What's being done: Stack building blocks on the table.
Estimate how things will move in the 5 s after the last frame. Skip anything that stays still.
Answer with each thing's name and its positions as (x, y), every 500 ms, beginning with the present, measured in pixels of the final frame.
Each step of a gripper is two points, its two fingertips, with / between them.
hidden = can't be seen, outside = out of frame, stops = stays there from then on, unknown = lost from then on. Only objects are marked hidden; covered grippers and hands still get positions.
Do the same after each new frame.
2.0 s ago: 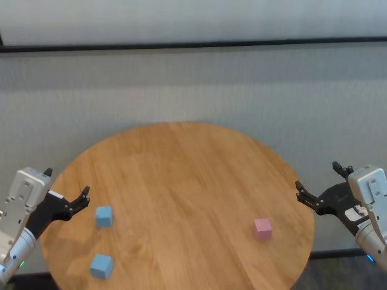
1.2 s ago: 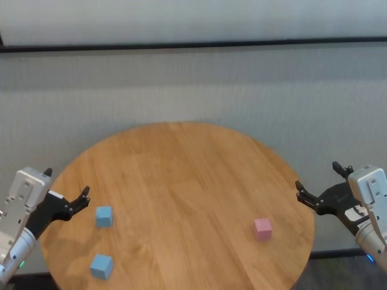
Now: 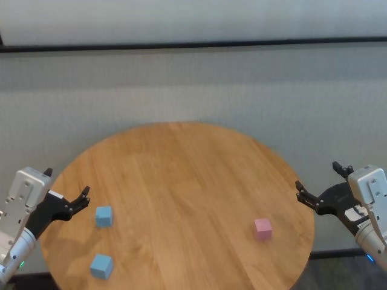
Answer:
robot's left gripper: (51, 168)/(85, 185) (53, 183)/(86, 199) (59, 205)/(89, 220) (65, 231)/(93, 247) (71, 239)/(99, 256) (79, 240)/(106, 259) (84, 244)/(111, 264) (90, 247)/(116, 267) (93, 249)/(119, 269) (92, 251)/(119, 270) (88, 252)/(115, 270)

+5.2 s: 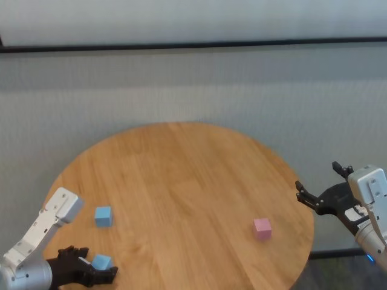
light blue cube: (102, 266) (100, 265) (100, 263) (100, 262) (113, 252) (137, 238) (166, 224) (177, 230) (176, 234) (175, 237) (175, 239)
robot's left gripper: (86, 252)/(113, 270) (86, 253)/(111, 269) (91, 256)/(108, 267) (96, 256)/(107, 264) (108, 247)/(119, 256) (134, 230)/(144, 240) (162, 220)/(171, 230) (175, 224)/(184, 233) (175, 229)/(184, 238) (173, 227)/(186, 241) (174, 220)/(193, 241)

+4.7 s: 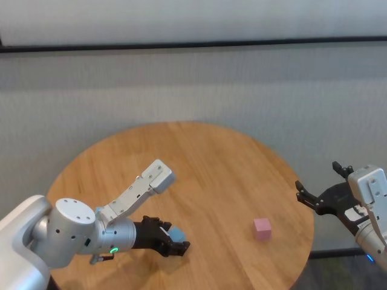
robot's left gripper: (173, 226)/(189, 242) (170, 208)/(192, 229) (125, 155)/(154, 168) (92, 139)/(124, 147) (96, 141)/(128, 150) (98, 142)/(130, 151) stops
robot's right gripper: (298, 184)/(331, 167) (298, 184)/(331, 167) (298, 184)/(331, 167) (287, 189)/(319, 171) (266, 205)/(296, 187) (252, 226)/(282, 209) (247, 237)/(277, 221) (248, 235)/(280, 222) (248, 236)/(280, 225) (247, 237)/(279, 227) (244, 235)/(276, 226)

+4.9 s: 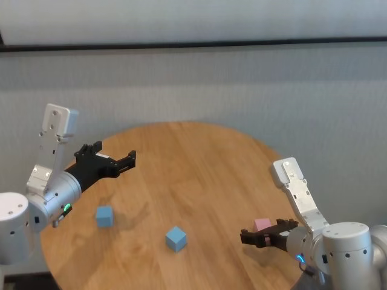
pink cube: (262, 229) (262, 229) (262, 229) (262, 229) (262, 229) (247, 224) (228, 218) (206, 221) (190, 228) (187, 231) (186, 231)
robot's right gripper: (244, 235)/(277, 226) (243, 233)/(275, 225) (243, 232)/(275, 224) (244, 232)/(273, 224) (248, 230)/(269, 225) (250, 228)/(263, 225) (228, 220)/(239, 215) (194, 226)/(203, 218) (179, 233)/(188, 224) (178, 237)/(186, 228) (177, 238)/(185, 228)

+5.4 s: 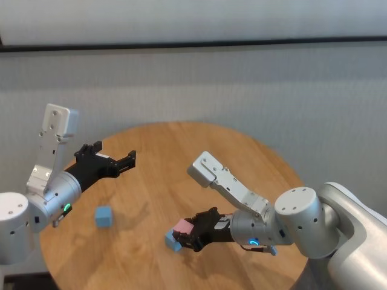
pink cube: (183, 230) (180, 229) (177, 228) stops
robot's left gripper: (100, 142)/(131, 151) (100, 142)/(131, 151) (100, 142)/(131, 151) (100, 142)/(131, 151) (100, 142)/(131, 151) (100, 142)/(131, 151) (100, 142)/(131, 151) (100, 142)/(131, 151) (99, 142)/(131, 151) (98, 153)/(131, 161) (99, 177)/(135, 184)
robot's right gripper: (174, 237)/(183, 228) (171, 236)/(179, 227) (168, 235)/(177, 226) (166, 235)/(174, 226) (165, 236)/(174, 226) (163, 238)/(176, 223) (156, 226)/(177, 203) (171, 189)/(197, 166) (214, 159)/(242, 138) (226, 155)/(255, 134) (222, 156)/(251, 135)

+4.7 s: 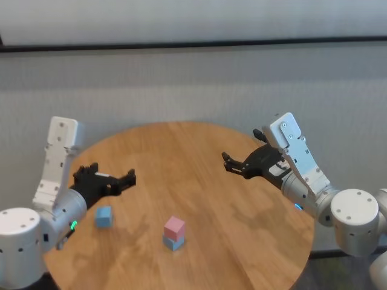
robot's left gripper: (99, 162)/(133, 170) (100, 184)/(136, 191) (97, 197)/(133, 204) (91, 205)/(128, 211) (89, 208)/(125, 214) (87, 211)/(123, 216) (87, 213)/(122, 217) (87, 212)/(122, 216) (88, 211)/(121, 215) (92, 211)/(116, 214) (97, 212)/(113, 214)

